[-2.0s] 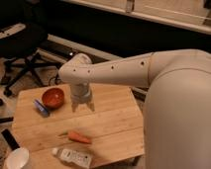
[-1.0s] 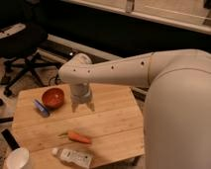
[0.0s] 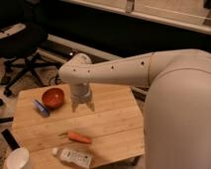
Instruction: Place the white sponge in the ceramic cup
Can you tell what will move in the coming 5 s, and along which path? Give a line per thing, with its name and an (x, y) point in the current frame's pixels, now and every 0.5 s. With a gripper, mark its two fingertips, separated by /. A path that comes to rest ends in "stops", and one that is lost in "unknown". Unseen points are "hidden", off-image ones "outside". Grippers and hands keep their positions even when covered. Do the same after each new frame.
robot's right gripper: (73, 112)/(94, 109) (66, 105)/(86, 100) (44, 98)/(66, 87) (33, 95)/(54, 82) (24, 88)/(44, 74) (16, 92)/(34, 76) (17, 96)/(34, 81) (18, 100)/(34, 85) (20, 102)/(35, 88) (23, 105)/(36, 91) (23, 108)/(36, 93)

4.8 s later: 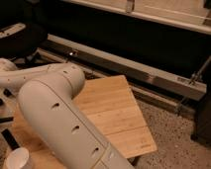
blue packet: hidden hidden hidden hidden hidden hidden hidden hidden (31, 96) (35, 97) (42, 110)
robot's right gripper: (23, 106)/(37, 92) (23, 110)/(36, 95) (24, 110)/(36, 96) (27, 110)/(39, 96) (27, 111)/(39, 97) (28, 112)/(40, 98) (32, 108)/(38, 102) (34, 105)/(35, 104) (28, 93)/(29, 92) (29, 88)/(31, 87) (38, 100)/(40, 99)

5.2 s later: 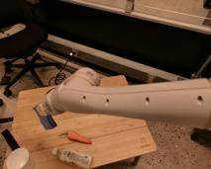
blue packet: (45, 116) (48, 124) (48, 124) (49, 124) (48, 123) (42, 120) (25, 120) (11, 130) (9, 139) (7, 147) (7, 149)
robot's right gripper: (42, 109)/(44, 108) (45, 117)/(46, 116) (45, 117)/(46, 116) (45, 117)/(47, 116) (45, 117)/(47, 116) (39, 114)/(41, 112) (23, 114)/(25, 112) outside/(1, 125) outside (0, 143)/(2, 141) (1, 144)/(2, 142)

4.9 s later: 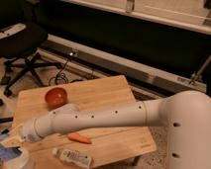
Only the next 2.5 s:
blue packet: (6, 148) (8, 154) (14, 148) (15, 152) (16, 156) (17, 159)
robot's right gripper: (1, 142)/(2, 140) (2, 148)/(3, 146) (3, 152)/(12, 136) outside/(17, 131) outside/(15, 135) outside/(17, 133)

